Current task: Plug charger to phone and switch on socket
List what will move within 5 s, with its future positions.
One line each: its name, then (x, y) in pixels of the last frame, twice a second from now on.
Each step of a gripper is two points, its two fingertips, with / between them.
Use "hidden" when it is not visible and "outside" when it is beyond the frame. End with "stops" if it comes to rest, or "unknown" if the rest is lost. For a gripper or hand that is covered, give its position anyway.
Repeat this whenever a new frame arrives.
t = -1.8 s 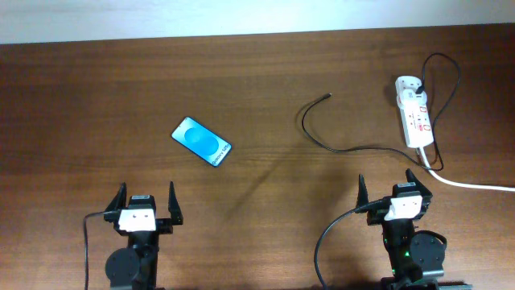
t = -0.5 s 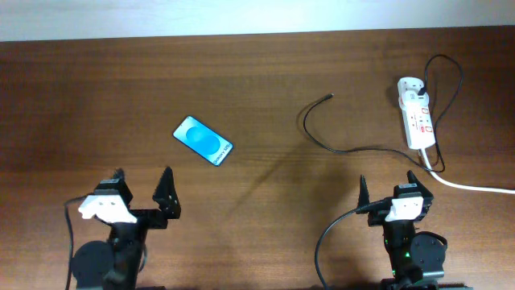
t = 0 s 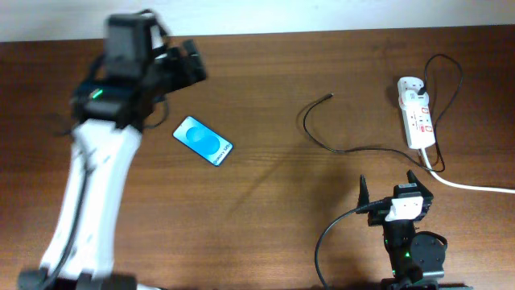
blue-screen Galaxy smartphone: (203, 141) (203, 141) (203, 141) (202, 143) (200, 145) (201, 146) (212, 152) (229, 155) stops
robot's left gripper: (151, 73)/(193, 57) (193, 146)/(214, 118) (191, 155)/(212, 130) (191, 156)/(211, 131) (192, 158)/(210, 135) (193, 158)/(210, 137) (204, 164)/(223, 143) (226, 168)/(245, 145) stops
robot's right gripper: (363, 177)/(407, 172) (363, 177)/(407, 172) (363, 177)/(407, 172) (363, 177)/(407, 172) (363, 177)/(407, 172) (363, 177)/(407, 172) (363, 177)/(406, 172) (363, 177)/(407, 172) (363, 177)/(407, 172) (357, 178)/(400, 171) (336, 187)/(359, 179)

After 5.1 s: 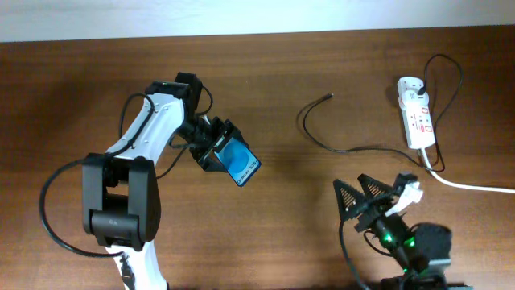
blue-screen Galaxy smartphone: (232, 155) (233, 155) (232, 154) (232, 153) (233, 153) (236, 148) (243, 139) (249, 135) (227, 155) (230, 147) (234, 140)
robot's left gripper: (229, 169)/(247, 146) (230, 169)/(248, 145) (231, 165)/(249, 142) (231, 165)/(249, 142) (230, 165)/(248, 142) (229, 167)/(252, 137) (94, 118)/(115, 96) (195, 151)/(192, 120) (221, 153)/(221, 135) (219, 147)/(219, 146) (214, 162)/(215, 160)
robot's right gripper: (337, 180)/(360, 176) (300, 142)/(312, 150) (249, 156)/(271, 167) (235, 150)/(249, 157) (236, 156)/(241, 158) (242, 155)/(244, 156) (248, 141)/(248, 142) (255, 136)/(255, 137) (230, 156)/(230, 156) (222, 150)/(225, 164) (282, 122)/(310, 139)

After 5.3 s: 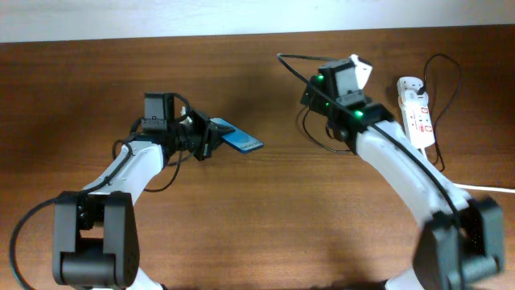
blue-screen Galaxy smartphone: (236, 135) (237, 143) (237, 149) (236, 143) (228, 111) (227, 101) (228, 103) (225, 101) (223, 100) (221, 102) (212, 102)
black charger cable: (391, 135) (394, 142) (397, 147) (395, 148) (381, 148) (369, 148) (362, 149) (362, 147) (362, 144) (359, 145) (355, 146)
robot's left gripper: (233, 131)/(233, 130) (237, 145)/(237, 144) (237, 145)/(237, 144) (237, 145)/(237, 144) (228, 105)/(228, 104) (232, 97)/(232, 97) (232, 97)/(232, 97) (230, 95)/(230, 94) (228, 94)/(228, 93) (232, 98)/(232, 97) (215, 95)/(215, 94)
robot's right gripper: (314, 87)/(349, 102) (309, 110)/(314, 111) (307, 141)/(328, 145) (322, 144)/(327, 145) (301, 145)/(301, 145) (254, 152)/(255, 152) (253, 162)/(253, 162) (252, 157)/(252, 157) (252, 154)/(252, 154) (247, 156)/(247, 156) (244, 163)/(244, 163)

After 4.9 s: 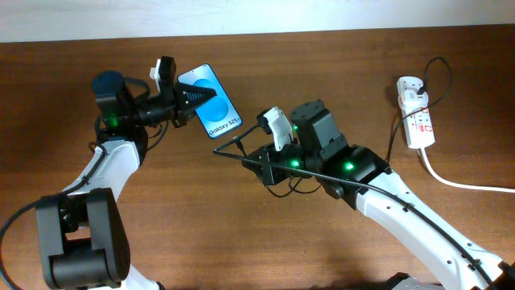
blue-screen Galaxy smartphone: (210, 101) (216, 103) (217, 104) (217, 103) (216, 103) (216, 102) (210, 96) (219, 99) (223, 99) (240, 109) (281, 138)
black charger cable: (355, 146) (354, 146) (354, 145) (354, 144) (354, 145) (354, 144) (353, 140) (355, 143) (355, 142) (359, 148) (369, 163)
robot's left gripper: (214, 94)/(214, 94) (221, 97)/(221, 96) (221, 97)/(221, 96) (221, 97)/(221, 96) (221, 96)/(221, 96) (221, 96)/(221, 96) (216, 90)/(216, 90) (226, 94)/(226, 93) (231, 96)/(231, 95) (231, 92)/(231, 92) (329, 127)/(329, 127)
robot's right gripper: (245, 162)/(245, 162) (244, 162)/(244, 162) (246, 160)/(246, 160) (246, 158)/(246, 158) (245, 163)/(245, 163) (244, 160)/(244, 160) (242, 147)/(242, 147) (240, 148)/(248, 144) (244, 147)/(245, 146) (236, 141)/(239, 139) (401, 187)/(453, 165)

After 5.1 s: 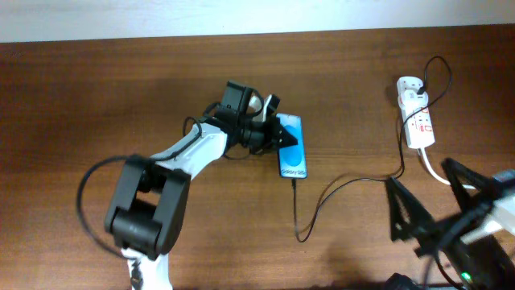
blue-screen Galaxy smartphone: (291, 146) (278, 165) stops
robot's left gripper: (299, 140)/(299, 140) (280, 162)/(288, 159) (271, 160)/(298, 152) (266, 159)/(297, 153) (228, 155)/(260, 145) (120, 98)/(166, 75) (117, 101)/(163, 78) stops
robot's right gripper: (387, 178)/(440, 160) (274, 159)/(316, 162) (300, 136)/(339, 148) (297, 130)/(336, 143) (310, 133)/(334, 141) (457, 126)/(457, 126) (431, 110)/(431, 110) (422, 108)/(422, 108) (467, 95)/(467, 95) (503, 163)/outside (436, 170)/(489, 178)

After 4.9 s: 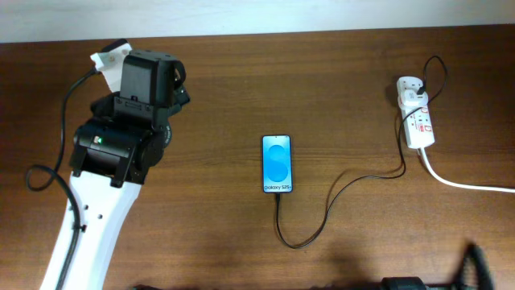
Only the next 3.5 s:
robot's left gripper: (116, 102)/(163, 78) (117, 102)/(163, 79) (117, 102)/(163, 79) (107, 123)/(154, 99) (127, 176)/(170, 172) (133, 183)/(177, 183) stops
robot's right gripper: (475, 239)/outside (383, 165)/(424, 168) (366, 174)/(407, 173) stops

